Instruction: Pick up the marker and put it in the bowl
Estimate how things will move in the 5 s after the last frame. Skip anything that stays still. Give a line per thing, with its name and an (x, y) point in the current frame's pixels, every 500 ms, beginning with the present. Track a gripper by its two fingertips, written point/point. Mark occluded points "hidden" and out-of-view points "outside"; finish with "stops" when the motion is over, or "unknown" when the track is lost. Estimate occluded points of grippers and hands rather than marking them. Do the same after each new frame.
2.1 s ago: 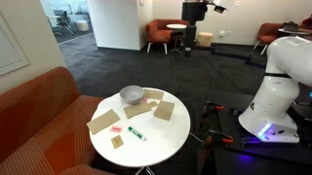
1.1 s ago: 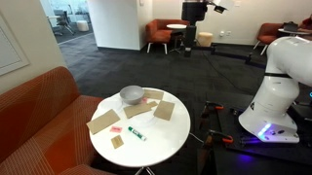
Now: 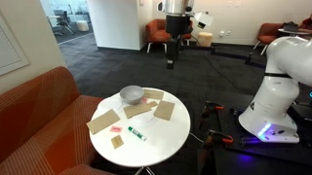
gripper: (174, 60)/(170, 68) (162, 71)/(152, 79) (148, 83)/(135, 91) (143, 98)/(130, 107) (140, 108)/(127, 118) (141, 115)/(129, 126) (139, 120)/(127, 130) (138, 123)/(126, 134) (138, 126)/(126, 136) (138, 130)/(130, 137) (135, 132)/(133, 134)

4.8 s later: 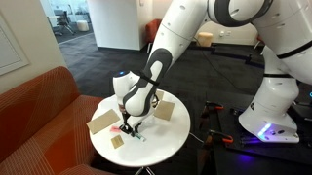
green and white marker: (137, 134) (132, 130) (132, 109) (135, 87) (137, 76) (136, 78) (134, 84) (133, 89) (131, 91) (130, 93) (132, 96)
gripper: (136, 132)/(132, 135) (133, 129)/(130, 131) (131, 109)/(128, 110) (135, 85)/(132, 86) (136, 73)/(133, 74) (136, 75)/(134, 76) (135, 82)/(132, 83) (133, 88)/(130, 89) (132, 87)/(129, 88) (133, 87)/(127, 89) (135, 84)/(123, 88)

